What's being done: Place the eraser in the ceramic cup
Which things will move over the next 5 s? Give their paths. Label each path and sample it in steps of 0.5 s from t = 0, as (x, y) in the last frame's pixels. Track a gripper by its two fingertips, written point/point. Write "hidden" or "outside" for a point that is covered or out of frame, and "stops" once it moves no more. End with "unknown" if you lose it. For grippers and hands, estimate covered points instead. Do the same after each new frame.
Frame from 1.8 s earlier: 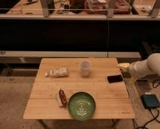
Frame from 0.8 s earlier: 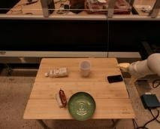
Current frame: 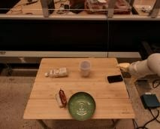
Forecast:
black eraser: (115, 79) (115, 79) (115, 79) (115, 79) (115, 79) (115, 79) (115, 79) (115, 79) (115, 80) (113, 81) (112, 79)
robot's right gripper: (128, 81)/(116, 68) (129, 79)/(116, 66) (129, 74)/(117, 61) (127, 78)/(116, 65) (124, 81)/(115, 68) (125, 80)/(118, 67) (125, 81)/(118, 69) (124, 83)/(117, 71) (122, 83)/(117, 75) (118, 80)/(118, 79) (118, 78)/(117, 77)

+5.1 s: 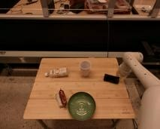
black eraser: (112, 79) (110, 79) (108, 80) (111, 80) (112, 79) (110, 78) stops
robot's right gripper: (118, 78)/(117, 77) (117, 78)/(116, 78) (115, 79)/(115, 79) (119, 81)/(115, 76) (123, 82)/(114, 71) (122, 83)/(113, 72) (122, 83)/(114, 72) (120, 83)/(113, 71) (118, 83)/(112, 72) (117, 83)/(112, 71) (116, 82)/(112, 73)

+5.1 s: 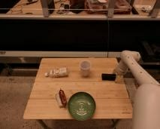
black eraser: (109, 77) (108, 78) (108, 78) (109, 78) (108, 74) (105, 65) (104, 59) (99, 59) (93, 63) (87, 67) (84, 66)
robot's right gripper: (116, 82)/(112, 73) (115, 82)/(112, 73) (114, 81)/(112, 75) (115, 80)/(113, 76) (114, 77)/(113, 72) (111, 67)/(109, 62) (111, 61)/(108, 56) (107, 60)/(103, 55) (99, 63)/(97, 59) (93, 64)/(91, 62) (89, 64)/(88, 62)

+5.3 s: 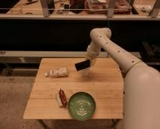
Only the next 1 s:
robot's right gripper: (88, 63)/(87, 61) (88, 62)/(86, 60) (91, 64)/(85, 56)

